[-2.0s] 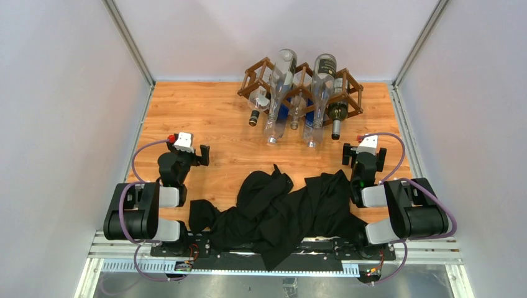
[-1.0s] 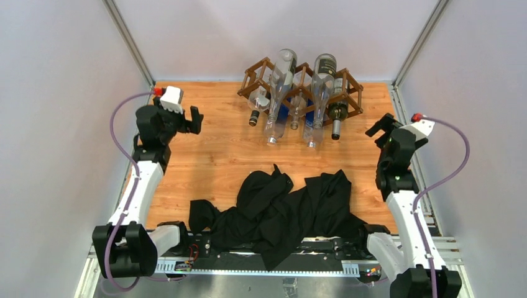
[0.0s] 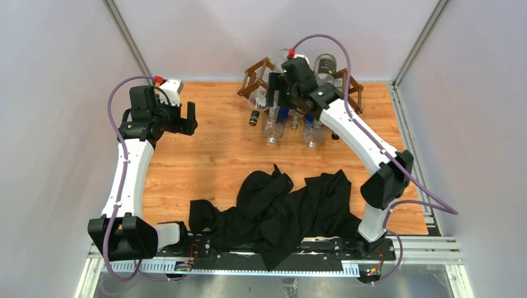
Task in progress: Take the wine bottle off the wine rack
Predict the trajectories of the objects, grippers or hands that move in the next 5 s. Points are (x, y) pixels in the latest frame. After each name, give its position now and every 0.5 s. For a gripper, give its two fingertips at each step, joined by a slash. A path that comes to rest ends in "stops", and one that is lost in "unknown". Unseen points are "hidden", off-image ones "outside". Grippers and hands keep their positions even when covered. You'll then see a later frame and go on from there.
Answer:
clear glass bottle: (281, 82) (281, 82) (281, 82) (280, 83) (277, 86) (270, 81) (248, 89) (231, 119) (218, 139) (211, 151) (209, 154)
robot's left gripper: (173, 118)/(197, 123) (173, 120)/(196, 127) (175, 121)/(198, 128) (176, 122)/(199, 129) (178, 121)/(200, 129) (183, 119)/(204, 129) (184, 125)/(202, 146) (193, 133)/(203, 159) (205, 137)/(207, 162) (216, 141)/(214, 165) (216, 143)/(215, 165)
robot's right gripper: (268, 100)/(291, 102) (269, 109)/(288, 110) (268, 106)/(281, 109) (270, 107)/(280, 109) (272, 113)/(282, 115) (266, 109)/(276, 110) (249, 120)/(258, 119) (240, 149)/(249, 147) (232, 168)/(241, 164) (229, 179)/(237, 174) (226, 184)/(234, 179)

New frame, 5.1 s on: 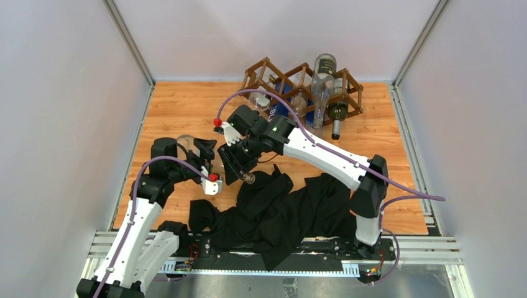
clear glass bottle: (209, 155) (210, 154) (209, 149) (208, 142) (210, 142) (212, 147) (218, 162) (222, 168) (224, 169) (228, 167) (220, 138)
robot's left gripper: (216, 142)/(215, 165) (216, 138)/(219, 161) (213, 137)/(219, 159) (207, 130)/(223, 149) (212, 136)/(229, 152) (215, 141)/(230, 157) (217, 131)/(234, 147) (223, 136)/(234, 147) (227, 139)/(233, 145) (227, 141)/(233, 146) (218, 110)/(225, 116)
robot's right gripper: (227, 184)/(234, 178) (224, 164)/(239, 153) (238, 136)/(256, 124) (241, 129)/(258, 116) (215, 119)/(230, 108) (206, 115)/(212, 109) (206, 130)/(212, 124) (208, 133)/(214, 128) (212, 136)/(217, 131) (211, 130)/(224, 118) (224, 132)/(238, 118)

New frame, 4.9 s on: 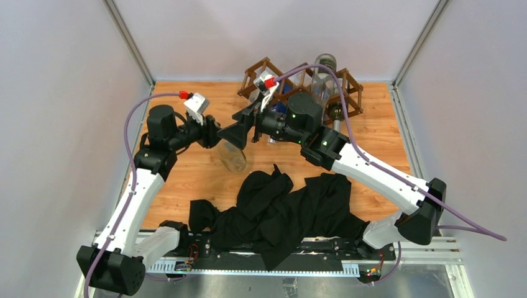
clear glass bottle: (229, 150) (216, 114) (218, 86) (228, 87) stops
robot's left gripper: (221, 125)/(228, 130) (207, 73)/(215, 78) (217, 63)/(225, 67) (226, 65)/(233, 68) (219, 61)/(237, 71) (186, 56)/(210, 68) (161, 108)/(186, 118) (161, 111)/(186, 122) (163, 114)/(187, 124) (164, 117)/(188, 128) (169, 113)/(191, 129)
robot's right gripper: (218, 132)/(232, 117) (243, 122)/(261, 110) (275, 118)/(297, 110) (288, 110)/(311, 105) (301, 108)/(327, 108) (315, 100)/(341, 104) (314, 105)/(339, 110) (311, 111)/(331, 116) (313, 111)/(322, 114) (313, 114)/(322, 117) (311, 108)/(321, 111)

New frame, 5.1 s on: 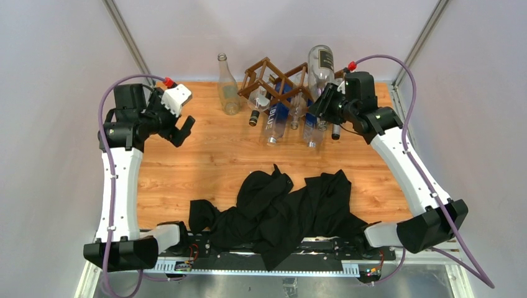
clear bottle with dark label: (320, 80) (294, 94) (250, 126) (223, 149) (197, 150) (193, 155) (198, 159) (198, 152) (201, 137) (207, 130) (212, 125)
robot's left gripper: (170, 113)/(191, 131) (182, 121)/(194, 148) (203, 143)/(203, 166) (210, 146)/(207, 166) (216, 151)/(211, 171) (213, 149)/(212, 166) (214, 152)/(215, 171) (209, 138)/(215, 159) (208, 117)/(222, 134) (216, 107)/(228, 117) (218, 108)/(229, 117)
robot's right gripper: (309, 109)/(318, 113) (287, 124)/(295, 127) (253, 157)/(262, 156) (234, 181)/(243, 178) (209, 182)/(217, 178) (208, 185)/(216, 180) (210, 165)/(221, 158) (233, 146)/(249, 140) (246, 149)/(261, 141) (230, 161)/(244, 144) (210, 155)/(225, 137)

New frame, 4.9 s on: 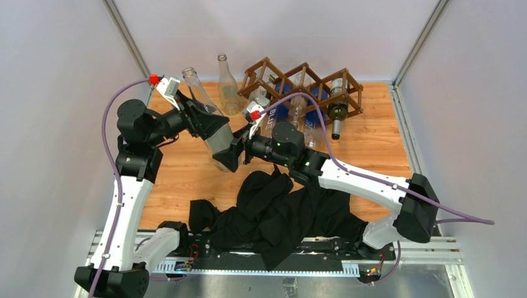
clear bottle with dark label: (212, 125) (214, 126) (219, 134) (224, 138) (225, 135) (203, 104) (191, 109) (194, 106) (199, 95) (202, 91) (198, 91)
robot's left gripper: (217, 108)/(229, 117) (218, 108)/(229, 117) (209, 94)/(225, 107) (214, 97)/(218, 99) (216, 98)/(222, 101) (185, 72)/(194, 74) (184, 76)/(192, 79) (191, 78)/(198, 81) (194, 68)/(202, 70) (194, 64)/(201, 66) (175, 52)/(198, 60)
robot's right gripper: (213, 155)/(228, 137) (203, 160)/(215, 143) (213, 169)/(226, 151) (217, 170)/(229, 152) (221, 172)/(236, 155) (232, 179)/(246, 162) (245, 165)/(263, 151) (267, 131)/(289, 124) (277, 127)/(300, 123) (277, 128)/(300, 125) (264, 122)/(286, 124)

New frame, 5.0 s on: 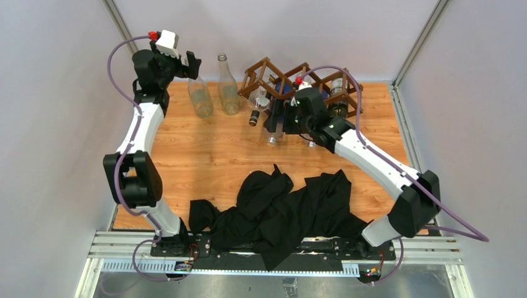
square clear bottle with black cap: (260, 99) (260, 99) (260, 99) (260, 101) (261, 109) (262, 124) (261, 138) (251, 148) (236, 158) (224, 164) (219, 165)
robot's left gripper: (176, 52)/(200, 59) (166, 85)/(189, 94) (176, 110)/(196, 119) (183, 131)/(201, 141) (187, 138)/(203, 148) (188, 137)/(205, 148) (195, 136)/(210, 149) (201, 133)/(212, 159) (224, 148)/(224, 175) (227, 154)/(225, 179) (225, 158)/(224, 177)
robot's right gripper: (265, 123)/(287, 124) (247, 116)/(266, 120) (248, 113)/(263, 119) (250, 116)/(256, 119) (251, 125)/(257, 128) (256, 151)/(262, 153) (264, 162)/(271, 163) (260, 174)/(267, 172) (249, 180)/(255, 178) (239, 186)/(245, 184) (229, 186)/(234, 183)

